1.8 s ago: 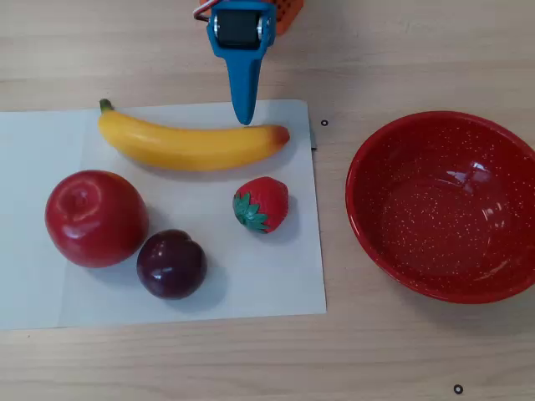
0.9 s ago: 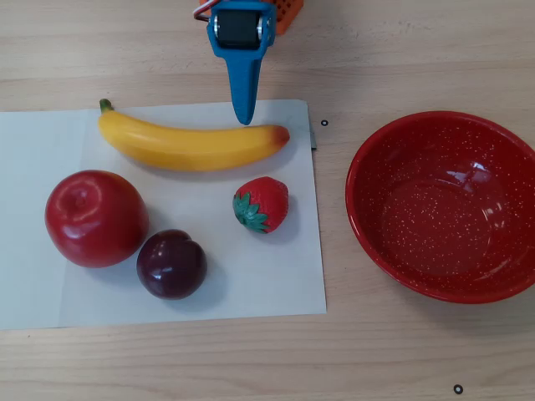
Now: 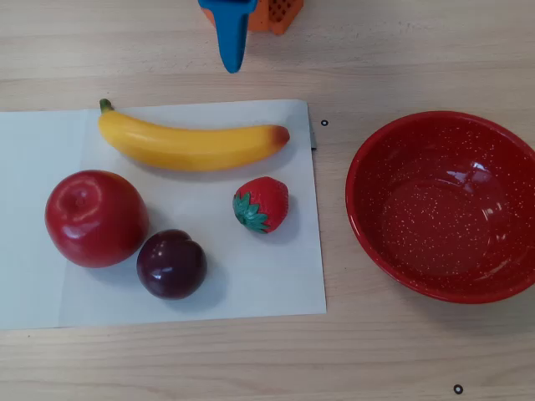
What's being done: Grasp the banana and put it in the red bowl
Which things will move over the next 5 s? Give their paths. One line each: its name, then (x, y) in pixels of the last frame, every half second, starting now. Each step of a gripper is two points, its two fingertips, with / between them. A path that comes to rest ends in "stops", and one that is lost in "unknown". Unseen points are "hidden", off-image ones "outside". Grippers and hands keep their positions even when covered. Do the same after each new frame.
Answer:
yellow banana: (192, 146) (192, 146) (192, 146) (192, 146) (192, 146) (192, 146) (192, 146) (192, 141) (187, 112) (194, 81) (277, 62)
blue robot gripper: (232, 72)/(234, 68) (210, 53)/(212, 50) (192, 113)/(197, 84) (178, 167)/(187, 109) (183, 194)/(193, 114) (188, 214)/(198, 123) (195, 199)/(200, 124) (200, 178)/(202, 123) (196, 151)/(200, 103) (206, 127)/(209, 72) (310, 105)/(294, 49)

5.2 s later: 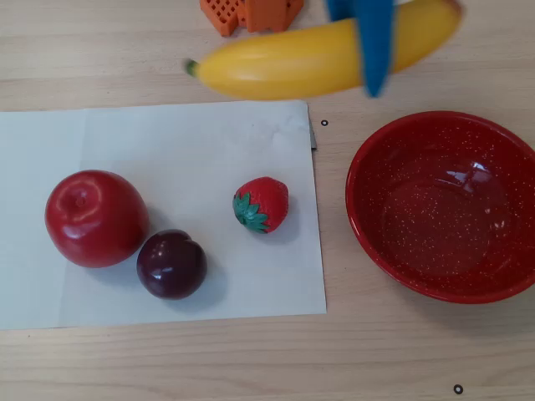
yellow banana: (329, 56) (424, 114) (454, 179) (464, 198) (465, 193) (464, 192) (464, 194) (465, 190) (464, 195) (465, 191) (465, 191)
blue robot gripper: (374, 95)/(346, 42) (485, 136)/(439, 97) (512, 188)/(459, 156) (499, 176)/(451, 156) (434, 134)/(416, 125) (369, 87)/(366, 82) (299, 77)/(298, 73) (248, 103)/(249, 98) (252, 132)/(252, 124) (253, 128)/(253, 121) (253, 125)/(253, 118)

